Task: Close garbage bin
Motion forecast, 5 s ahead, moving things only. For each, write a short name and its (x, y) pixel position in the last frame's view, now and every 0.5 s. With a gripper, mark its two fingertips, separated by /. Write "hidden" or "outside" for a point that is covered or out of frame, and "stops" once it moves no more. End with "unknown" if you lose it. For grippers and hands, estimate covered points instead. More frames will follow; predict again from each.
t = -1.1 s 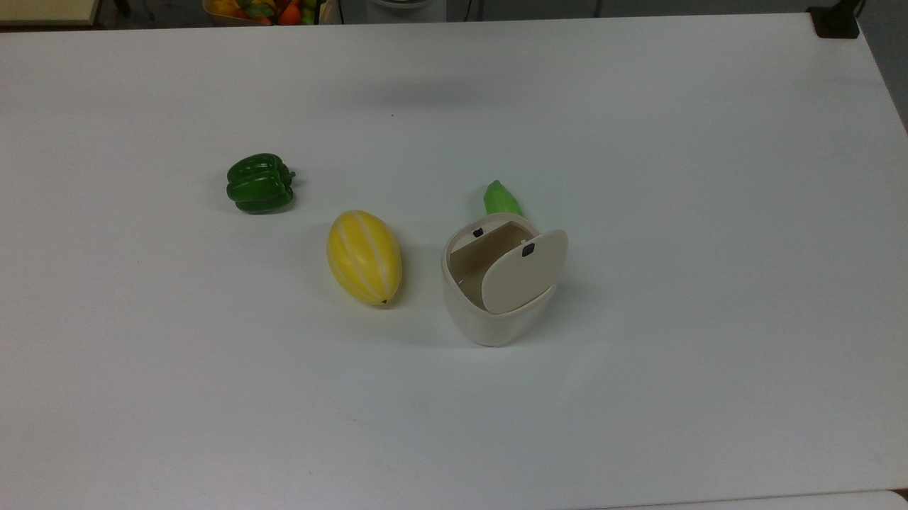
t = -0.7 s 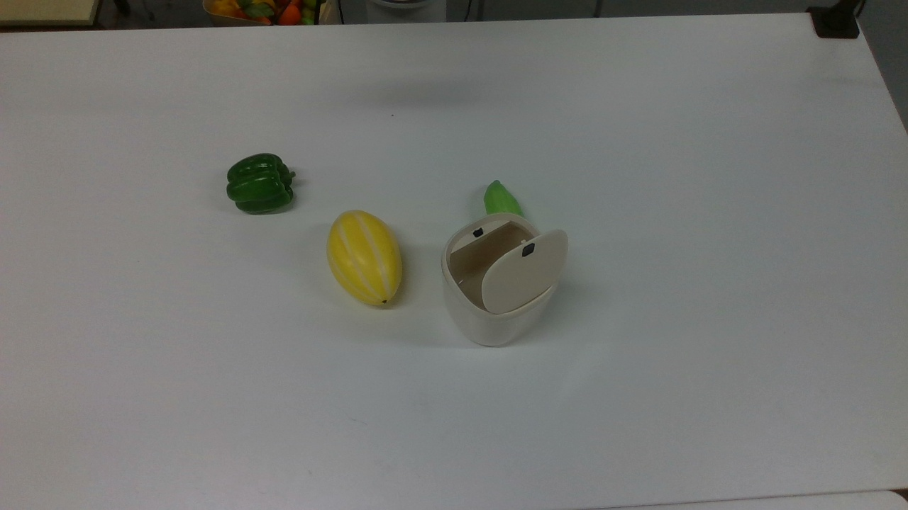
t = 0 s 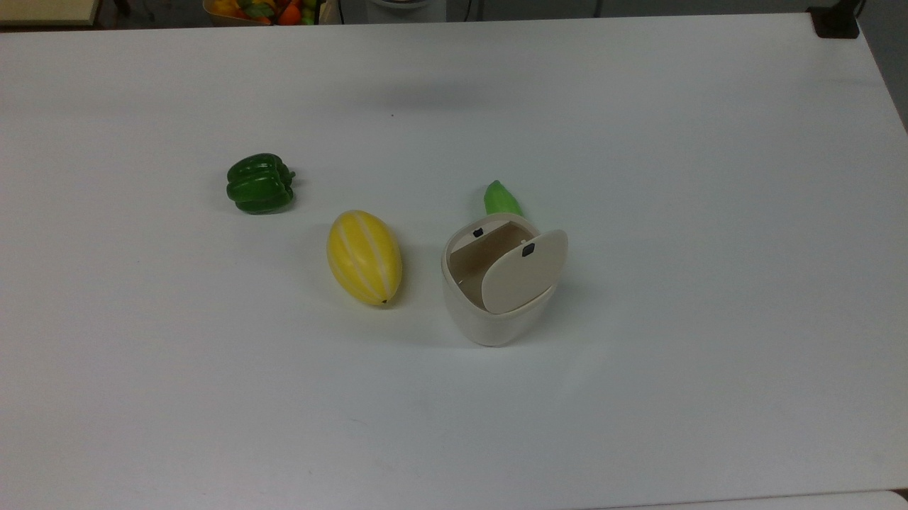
white garbage bin lid: (524, 272) (524, 272) (524, 272) (524, 272) (524, 272) (524, 272) (524, 272) (524, 272) (523, 271) (516, 265) (507, 261)
gripper: outside (294, 1)/outside (324, 8)/(324, 8) (345, 53)/(345, 53) (393, 112)/(394, 112) (440, 156)/(441, 156) (500, 218)/(500, 218) (514, 270)/(515, 270) (523, 272)/(523, 272) (520, 261)/(521, 260) (505, 249)/(506, 249)

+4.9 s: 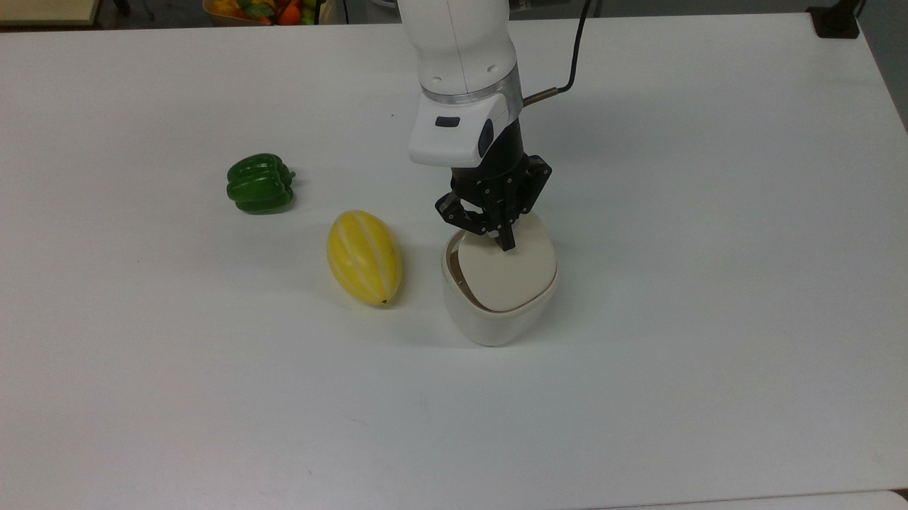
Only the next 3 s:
gripper: (509, 249)/(509, 249) (492, 252)/(493, 252) (490, 258)/(491, 258) (490, 259)/(491, 259) (486, 240)/(487, 240) (429, 166)/(430, 166) (336, 118)/(357, 118)

